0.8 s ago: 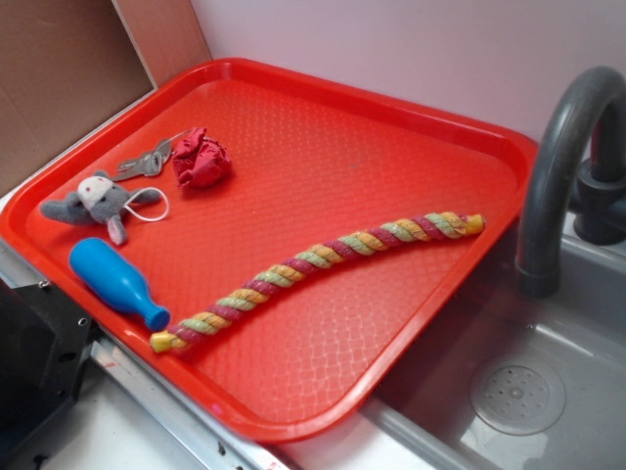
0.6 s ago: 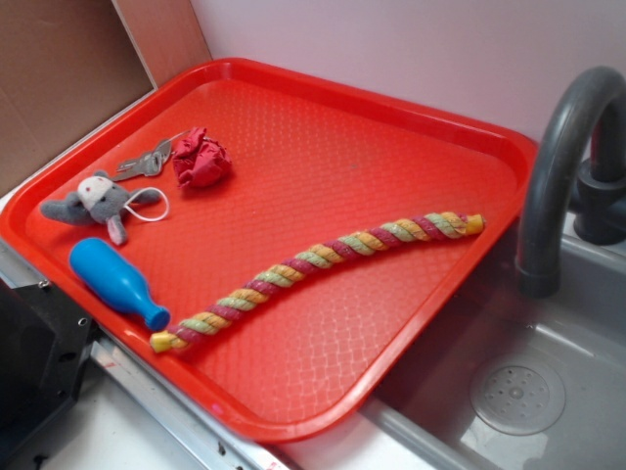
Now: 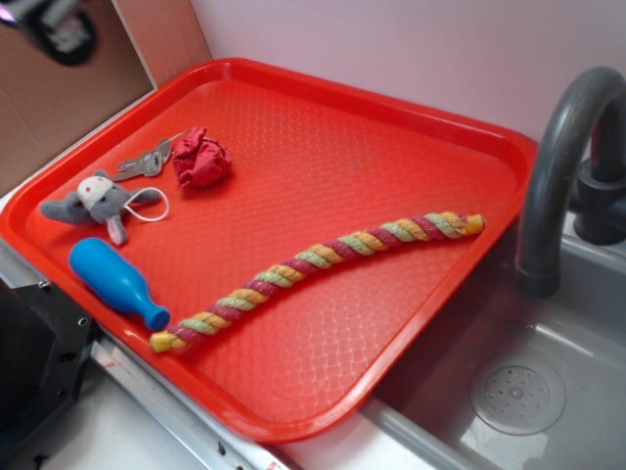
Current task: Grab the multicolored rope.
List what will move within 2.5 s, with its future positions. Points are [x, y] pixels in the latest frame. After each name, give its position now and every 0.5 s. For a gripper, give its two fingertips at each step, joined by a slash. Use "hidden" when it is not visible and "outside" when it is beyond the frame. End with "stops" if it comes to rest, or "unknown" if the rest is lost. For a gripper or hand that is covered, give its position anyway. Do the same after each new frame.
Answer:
robot's right gripper: [30, 23]/[74, 49] [207, 93]/[241, 136] [275, 170]/[309, 222] [295, 235]/[328, 290] [304, 261]/[332, 309] [304, 269]/[319, 293]

